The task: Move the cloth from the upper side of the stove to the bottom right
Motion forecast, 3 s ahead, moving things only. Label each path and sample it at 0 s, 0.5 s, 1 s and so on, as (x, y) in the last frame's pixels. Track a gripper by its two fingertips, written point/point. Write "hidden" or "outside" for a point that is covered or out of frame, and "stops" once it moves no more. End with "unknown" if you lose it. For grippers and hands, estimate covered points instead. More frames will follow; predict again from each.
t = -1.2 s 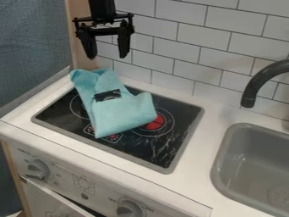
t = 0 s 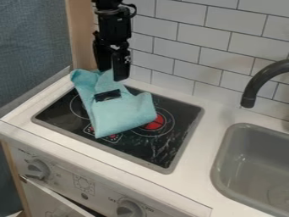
light blue cloth: (113, 103) (113, 104) (113, 105) (120, 108) (132, 112) (141, 117) (142, 124)
black robot gripper: (104, 71)/(120, 81) (113, 88)/(127, 98) (114, 100)/(127, 109) (121, 107)/(138, 117) (135, 110)/(156, 122) (143, 117)/(169, 125) (143, 121)/(173, 127)

